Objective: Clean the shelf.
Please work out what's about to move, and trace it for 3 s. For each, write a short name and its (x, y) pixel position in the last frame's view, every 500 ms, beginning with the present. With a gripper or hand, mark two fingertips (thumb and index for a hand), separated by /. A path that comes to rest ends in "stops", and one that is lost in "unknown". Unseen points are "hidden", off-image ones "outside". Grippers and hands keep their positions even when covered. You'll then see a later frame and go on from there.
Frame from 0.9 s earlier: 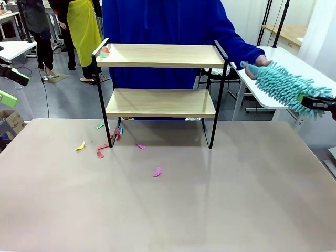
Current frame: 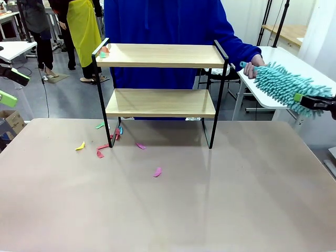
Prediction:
teal microfiber duster: (288, 88) (288, 85) (289, 86) (291, 89) (253, 101) (216, 113) (193, 121)
human hand: (264, 67)/(254, 77) (262, 66)/(253, 76) (263, 66)/(254, 77) (266, 68)/(257, 79) (239, 76)/(232, 84) (212, 84)/(207, 89) (196, 88)/(193, 92)
robot's right gripper: (309, 97)/(295, 97) (322, 83)/(305, 80) outside outside outside stops

